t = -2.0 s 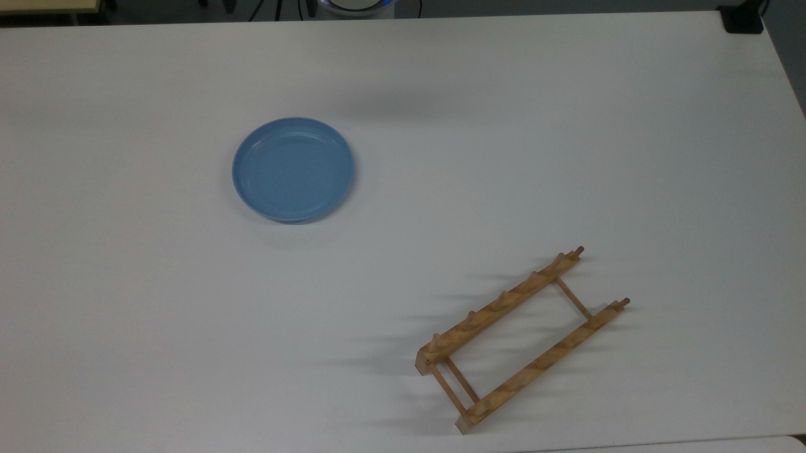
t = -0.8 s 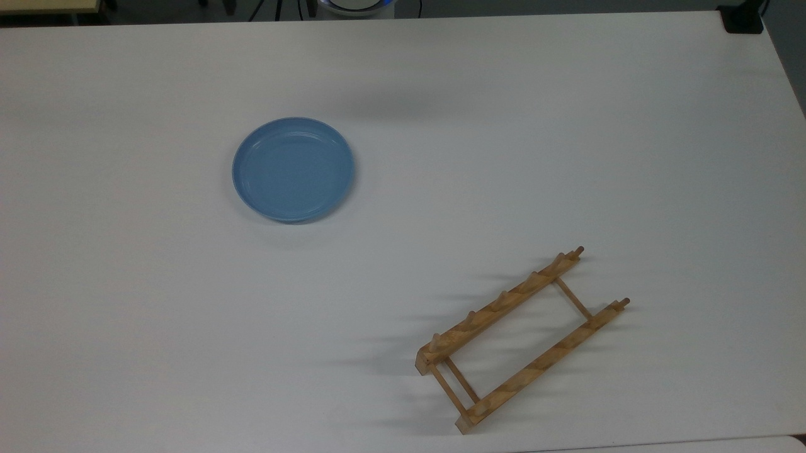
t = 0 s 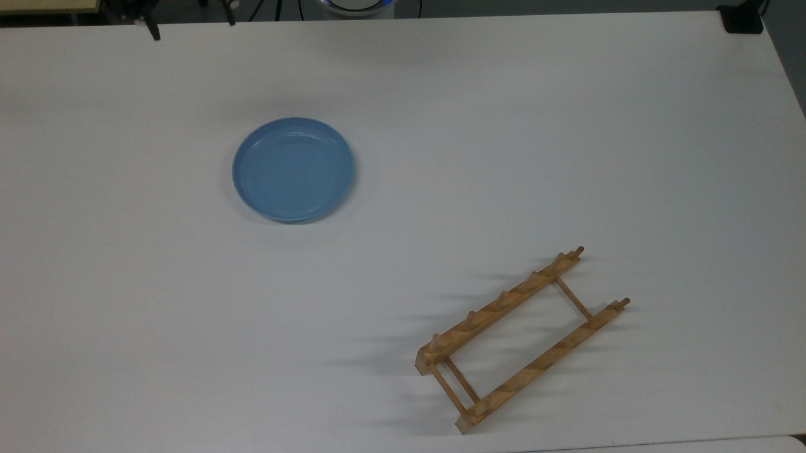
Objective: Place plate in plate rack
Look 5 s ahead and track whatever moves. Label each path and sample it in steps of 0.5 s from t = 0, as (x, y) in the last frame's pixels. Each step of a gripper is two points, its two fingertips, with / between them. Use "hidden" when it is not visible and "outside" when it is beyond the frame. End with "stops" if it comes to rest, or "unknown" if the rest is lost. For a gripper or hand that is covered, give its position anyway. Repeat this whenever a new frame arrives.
blue plate: (293, 170) (293, 170) (293, 170) (292, 171) (288, 175) (271, 191) (296, 196) (347, 217) (400, 260) (460, 304) (477, 337)
gripper: (164, 39)/(232, 27) (177, 129)/(235, 121) (197, 165)/(251, 161) (211, 173)/(251, 176) (229, 178)/(237, 179) (213, 184)/(217, 184) (212, 171)/(216, 172) (257, 170)/(262, 171) (322, 184)/(327, 187) (392, 230)/(396, 232) (408, 264)/(412, 267)

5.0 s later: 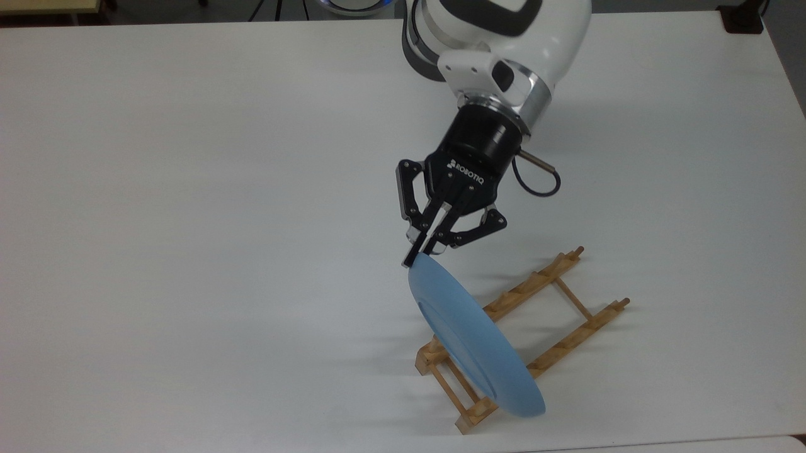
blue plate: (476, 336) (491, 348) (491, 356) (479, 358) stops
gripper: (407, 263)/(412, 266) (428, 281)/(432, 284) (431, 294)/(436, 296) (414, 284)/(450, 305) (384, 186)/(458, 228) (382, 175)/(457, 216) (382, 175)/(457, 216) (385, 170)/(459, 209) (377, 168)/(448, 209) (377, 168)/(448, 209) (365, 163)/(430, 207)

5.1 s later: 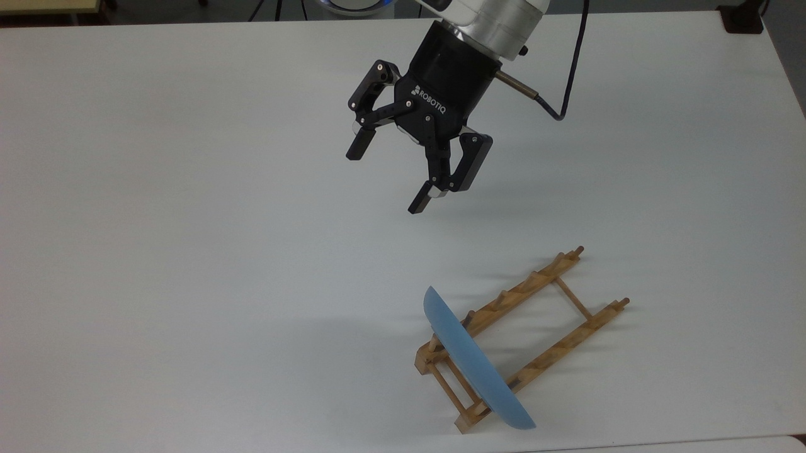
gripper: (353, 158)/(410, 206) (352, 155)/(407, 204) (352, 155)/(407, 204) (361, 149)/(413, 196) (363, 149)/(415, 196) (363, 149)/(415, 195) (363, 149)/(415, 195) (375, 144)/(429, 187) (374, 40)/(439, 72) (373, 33)/(437, 64) (354, 27)/(417, 59)

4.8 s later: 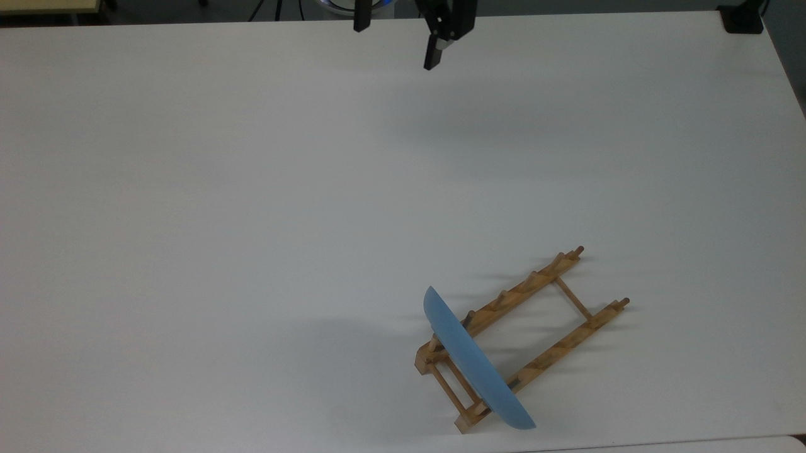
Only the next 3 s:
gripper: (363, 31)/(426, 63) (340, 10)/(403, 42) outside/(360, 11) outside (271, 21)/(345, 30) (270, 28)/(343, 29) (276, 30)/(349, 31)

